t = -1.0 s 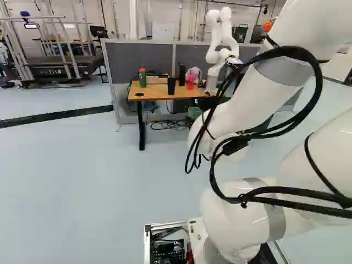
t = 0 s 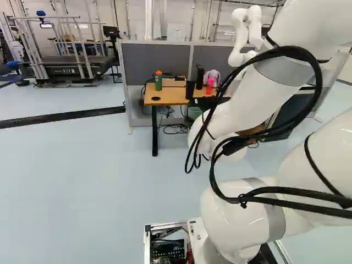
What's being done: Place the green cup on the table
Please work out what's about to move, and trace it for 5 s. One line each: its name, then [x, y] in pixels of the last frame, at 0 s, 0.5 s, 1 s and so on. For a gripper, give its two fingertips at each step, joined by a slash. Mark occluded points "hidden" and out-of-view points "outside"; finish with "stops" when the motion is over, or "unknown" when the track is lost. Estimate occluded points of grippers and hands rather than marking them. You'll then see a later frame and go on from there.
green cup: [195, 116] [195, 116] [195, 112] [194, 108] [194, 106] hidden hidden hidden hidden hidden hidden
robot gripper: [188, 118]/[204, 117] [188, 118]/[204, 117] [187, 115]/[203, 113] [187, 111]/[202, 110] [187, 107]/[201, 106] [187, 105]/[201, 104] [187, 107]/[200, 106] [187, 109]/[200, 108] [187, 111]/[200, 110] [185, 111]/[202, 110] [184, 110]/[204, 109]

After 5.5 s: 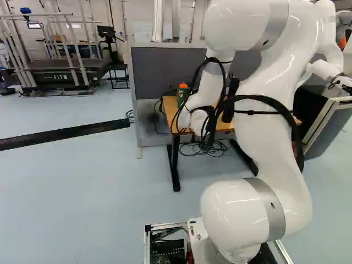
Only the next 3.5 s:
robot gripper: [183, 109]/[205, 108] [183, 110]/[206, 108] [183, 110]/[207, 109] [183, 111]/[207, 109] [182, 112]/[208, 110] [182, 114]/[209, 112] [181, 117]/[210, 114] [181, 119]/[211, 117]

